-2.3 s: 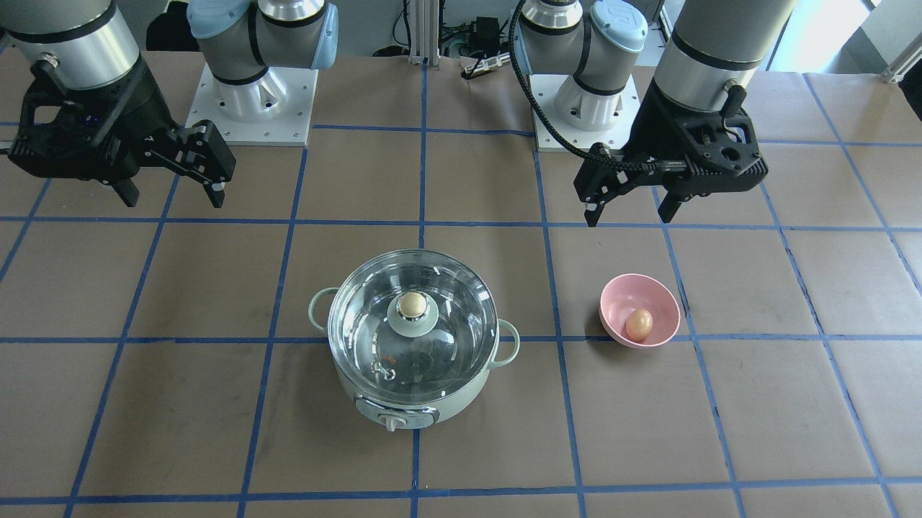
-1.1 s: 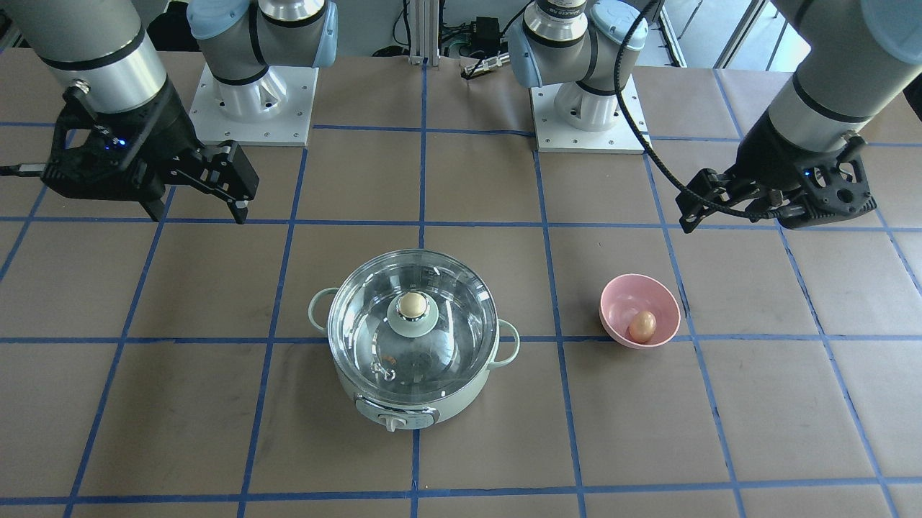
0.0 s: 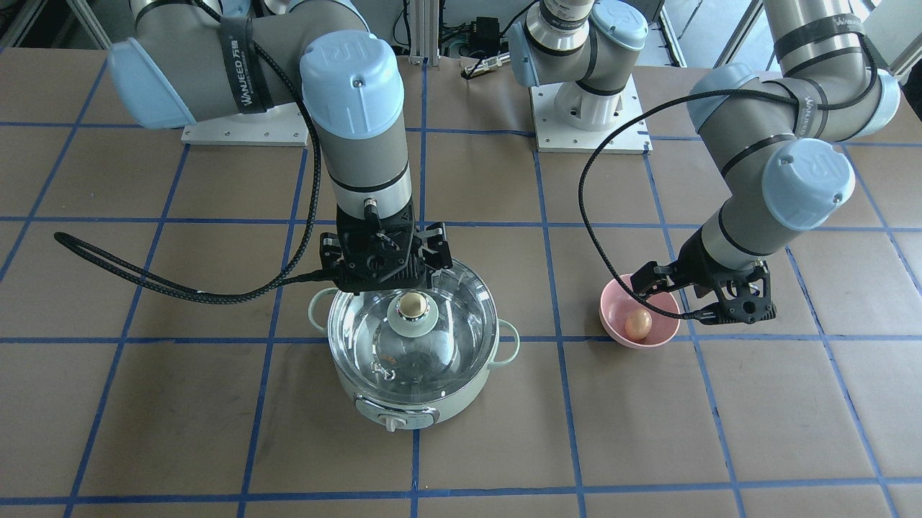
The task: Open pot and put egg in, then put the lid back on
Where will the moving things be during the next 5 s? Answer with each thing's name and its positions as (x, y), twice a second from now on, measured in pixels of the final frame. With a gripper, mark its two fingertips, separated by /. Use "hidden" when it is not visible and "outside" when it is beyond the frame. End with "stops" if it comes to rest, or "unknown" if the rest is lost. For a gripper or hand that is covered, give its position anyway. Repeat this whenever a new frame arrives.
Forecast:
glass pot lid with knob: (412, 324) (412, 324) (412, 324) (402, 318) (360, 293) (317, 269) (273, 258) (229, 253) (184, 248) (172, 246) (173, 245)
robot's left gripper: (693, 294)/(640, 298) (684, 306)/(633, 311) (673, 309)/(624, 313) (663, 307)/(617, 310) (658, 305)/(614, 308) (659, 309)/(616, 312) (658, 314)/(615, 317) (652, 315)/(610, 318) (650, 316)/(611, 319) (648, 321)/(618, 323) (647, 321)/(623, 323)
robot's right gripper: (426, 288)/(359, 293) (444, 306)/(379, 311) (442, 310)/(384, 315) (431, 311)/(395, 315) (419, 287)/(383, 290) (346, 248)/(306, 250) (272, 229)/(230, 232) (207, 220)/(164, 225) (180, 222)/(137, 227) stops

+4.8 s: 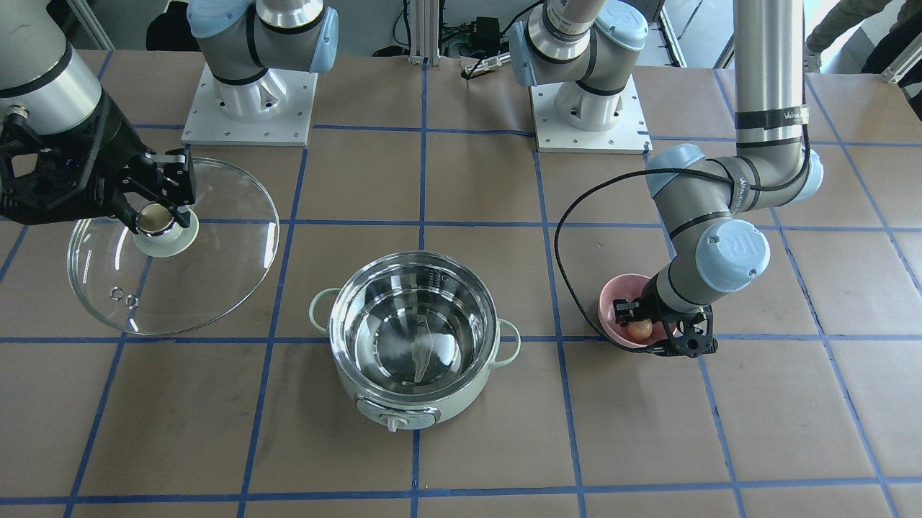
brown egg: (638, 325) (640, 324) (635, 318) (623, 308) (611, 297) (540, 310) (467, 324) (441, 334) (432, 341) (424, 349) (420, 349)
robot's left gripper: (647, 322)/(621, 324) (647, 320)/(623, 322) (650, 318)/(626, 320) (660, 306)/(635, 309) (618, 290)/(590, 291) (516, 290)/(486, 292) (462, 316)/(432, 318) (447, 332)/(418, 334) (438, 340)/(410, 342) stops

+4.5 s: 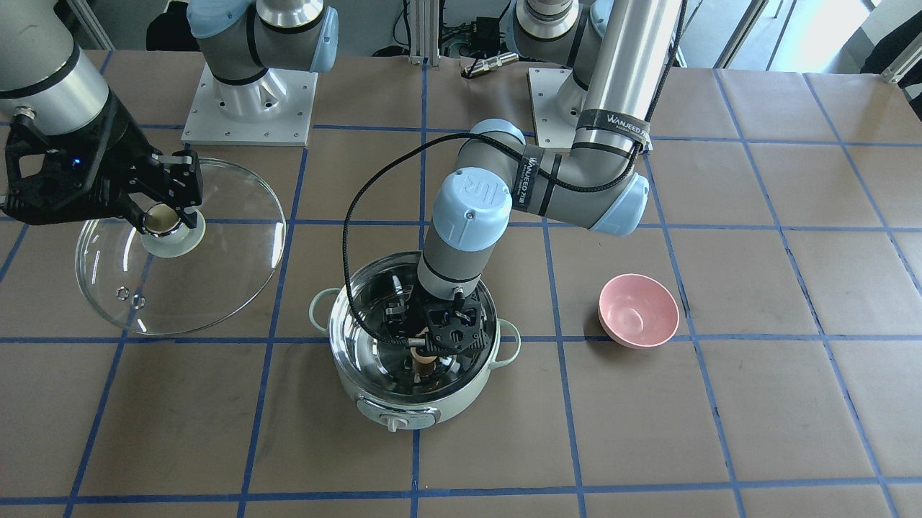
glass pot lid with knob: (180, 248) (179, 248) (179, 248) (190, 246) (199, 245) (199, 246) (239, 252) (286, 260) (352, 273) (397, 294) (410, 308)
brown egg: (424, 350) (420, 349) (416, 348) (427, 346) (443, 341) (461, 334) stops
robot's left gripper: (435, 345)/(407, 347) (434, 346)/(406, 348) (428, 343)/(400, 345) (437, 336)/(382, 341) (435, 333)/(374, 334) (477, 308)/(412, 309) (558, 258)/(492, 263) (591, 213)/(524, 219) (614, 212)/(546, 214) (615, 214)/(549, 220) (614, 217)/(548, 224)
robot's right gripper: (190, 224)/(147, 229) (189, 225)/(147, 229) (188, 222)/(146, 227) (202, 223)/(159, 227) (209, 221)/(166, 225) (210, 223)/(167, 227) (222, 229)/(180, 232) (302, 239)/(261, 240) (375, 251)/(337, 252) (419, 270)/(382, 271) (431, 293)/(395, 295)

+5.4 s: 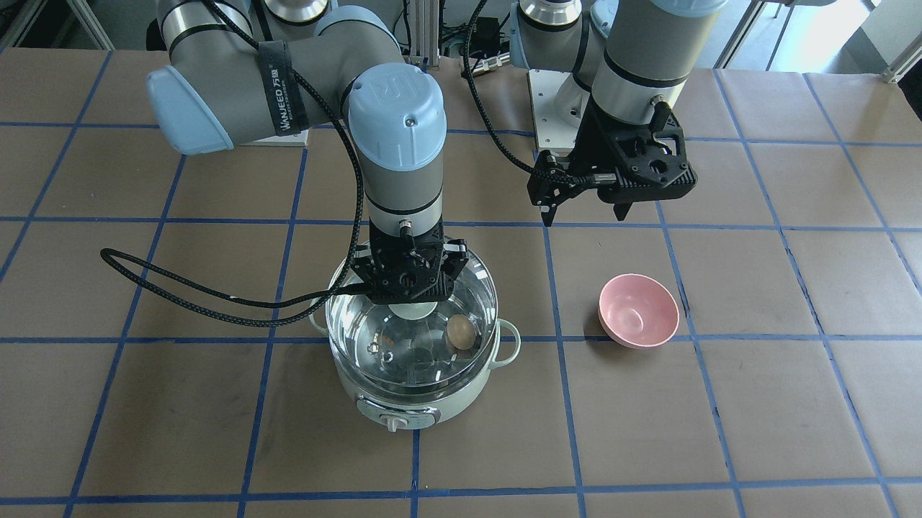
robot's right gripper: (429, 295)/(395, 297) (428, 296)/(395, 298) (431, 301)/(397, 303) (430, 300)/(396, 301) (431, 298)/(397, 300) (433, 297)/(399, 299) (435, 302)/(401, 304) (435, 304)/(402, 307) (435, 311)/(401, 314) stops

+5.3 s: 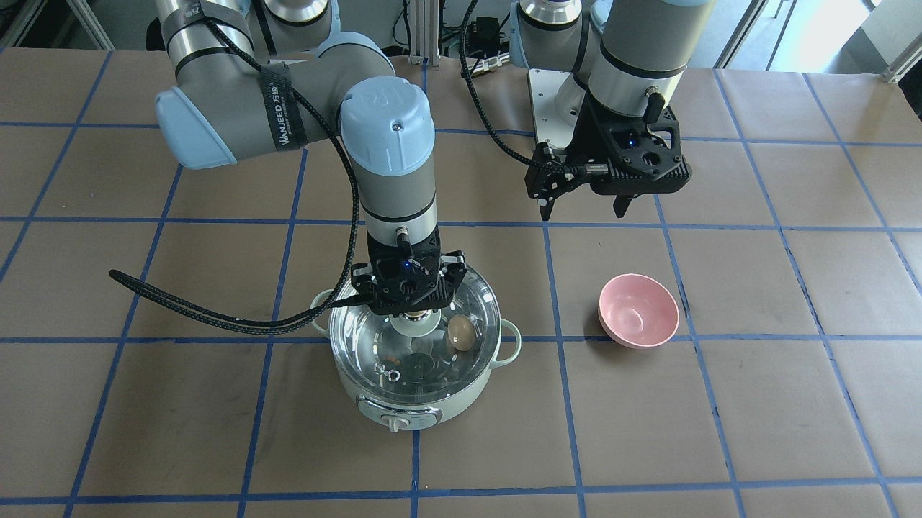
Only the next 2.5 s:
robot's right gripper: (431, 312)/(397, 316) (431, 312)/(396, 316) (440, 297)/(375, 304) (344, 251)/(270, 258) (271, 195)/(191, 197) (252, 178)/(172, 180)

